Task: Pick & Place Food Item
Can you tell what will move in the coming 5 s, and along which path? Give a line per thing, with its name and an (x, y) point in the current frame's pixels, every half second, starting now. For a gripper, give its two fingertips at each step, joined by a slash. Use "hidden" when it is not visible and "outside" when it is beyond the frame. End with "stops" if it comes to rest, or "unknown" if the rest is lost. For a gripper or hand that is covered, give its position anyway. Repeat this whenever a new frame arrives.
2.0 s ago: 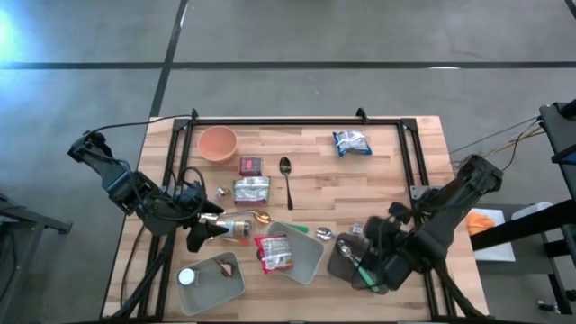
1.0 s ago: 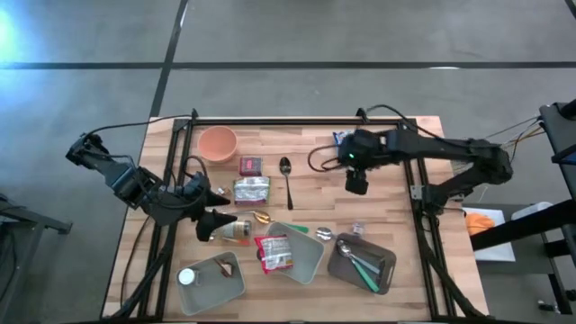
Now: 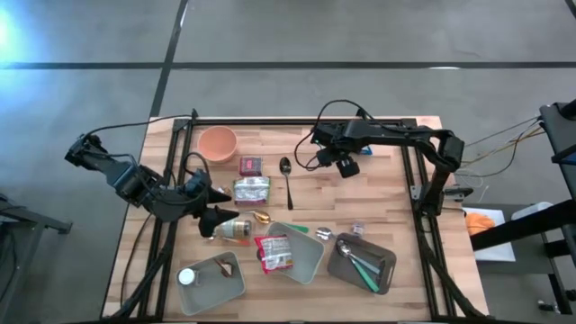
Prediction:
blue and silver snack bag: (352, 143) (352, 143) (352, 143) (352, 144) (346, 150) (337, 167) (328, 184) (314, 199) (298, 215) (283, 230) (284, 238)
robot's left gripper: (232, 198)/(239, 214) (232, 197)/(239, 213) (232, 196)/(240, 211) (232, 196)/(240, 210) (233, 195)/(240, 210) (233, 195)/(240, 210) (233, 196)/(240, 211) (232, 197)/(239, 213) (231, 205)/(237, 221) (230, 210)/(235, 226) (228, 211)/(233, 228)
robot's right gripper: (339, 160)/(334, 149) (342, 162)/(336, 151) (344, 161)/(340, 152) (340, 152)/(340, 152) (333, 151)/(333, 151) (330, 152)/(330, 152) (324, 170)/(324, 170) (306, 201)/(306, 201) (287, 228)/(287, 228) (278, 237)/(278, 237) (281, 237)/(281, 237)

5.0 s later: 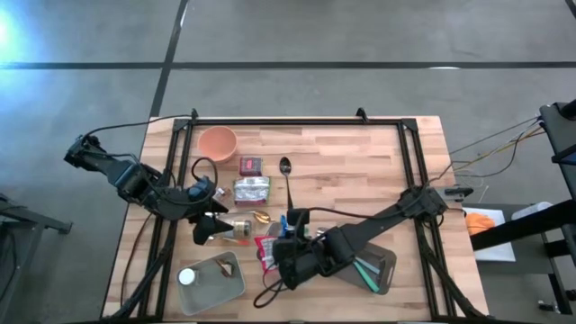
blue and silver snack bag: (284, 238) (287, 242) (288, 248) (288, 252) (289, 254) (291, 256) stops
robot's right gripper: (281, 237)/(281, 237) (284, 242)/(284, 242) (280, 249)/(280, 248) (276, 258)/(276, 258) (274, 264)/(274, 263) (270, 269)/(271, 256) (265, 258)/(268, 243) (276, 245)/(283, 233) (318, 225)/(323, 212) (352, 221)/(363, 215) (357, 230)/(369, 231)

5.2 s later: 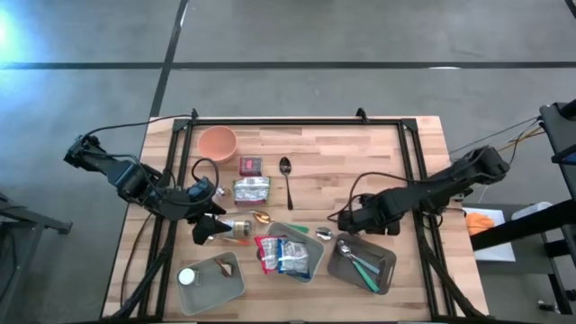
small clear spice jar: hidden hidden hidden hidden hidden (333, 225) (316, 219) (296, 216) (276, 213) (267, 215) hidden
gray-blue-handled spoon: (358, 257) (358, 258) (357, 258) (356, 260) (354, 263) (352, 267) stops
robot's left gripper: (226, 213)/(231, 229) (225, 213)/(231, 229) (225, 213)/(230, 229) (225, 214)/(230, 229) (225, 214)/(231, 229) (225, 212)/(232, 226) (239, 203)/(250, 210) (261, 200)/(273, 203) (269, 201)/(280, 204) stops
robot's right gripper: (354, 229)/(367, 231) (353, 231)/(365, 232) (351, 230)/(361, 231) (347, 234)/(357, 233) (343, 241)/(352, 239) (338, 240)/(346, 234) (315, 225)/(319, 214) (303, 220)/(306, 208) (284, 217)/(287, 205) (278, 216)/(280, 204) (278, 211)/(281, 199)

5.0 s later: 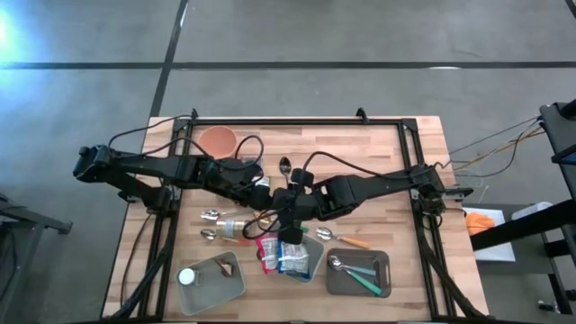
small clear spice jar: hidden hidden hidden (229, 245) (213, 262) (204, 281) hidden hidden hidden hidden hidden
robot's left gripper: (270, 203)/(281, 206) (272, 204)/(278, 206) (271, 209)/(275, 211) (237, 231)/(238, 237) (205, 260)/(202, 270) (200, 275)/(198, 287) (203, 281)/(202, 293) (206, 282)/(204, 294) (207, 285)/(203, 296) (202, 291)/(194, 300) (200, 292)/(191, 300)
robot's right gripper: (278, 211)/(281, 200) (279, 211)/(282, 199) (278, 221)/(283, 198) (293, 225)/(298, 199) (292, 225)/(301, 200) (299, 232)/(308, 208) (305, 238)/(315, 215) stops

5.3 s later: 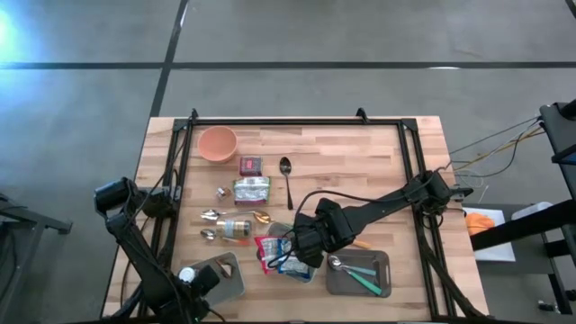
robot's left gripper: (202, 292)/(191, 302) (201, 289)/(185, 306) (199, 276)/(188, 300) (212, 242)/(211, 265) (227, 224)/(232, 244) (245, 199)/(252, 214) (243, 171)/(257, 173) stops
robot's right gripper: (307, 243)/(316, 220) (306, 243)/(316, 220) (300, 233)/(314, 213) (337, 231)/(345, 208) (343, 237)/(351, 218) (346, 240)/(348, 221) (348, 242)/(348, 227) (349, 246)/(349, 232) (350, 249)/(349, 235) (342, 245)/(347, 232) (341, 242)/(348, 231)

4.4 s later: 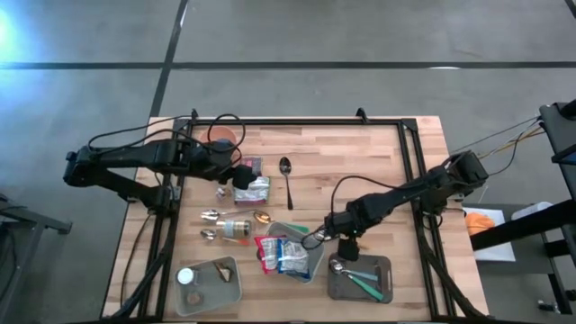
wooden-handled spoon: (343, 238) (343, 238) (343, 237) (345, 228) (347, 224) (347, 224) (348, 230) (357, 257) (360, 280) stops
robot's right gripper: (343, 246)/(346, 233) (341, 242)/(348, 231) (341, 241)/(350, 231) (343, 230)/(351, 219) (343, 222)/(346, 219) (342, 221)/(342, 220) (339, 221)/(340, 220) (349, 256)/(349, 255) (354, 275)/(354, 274) stops

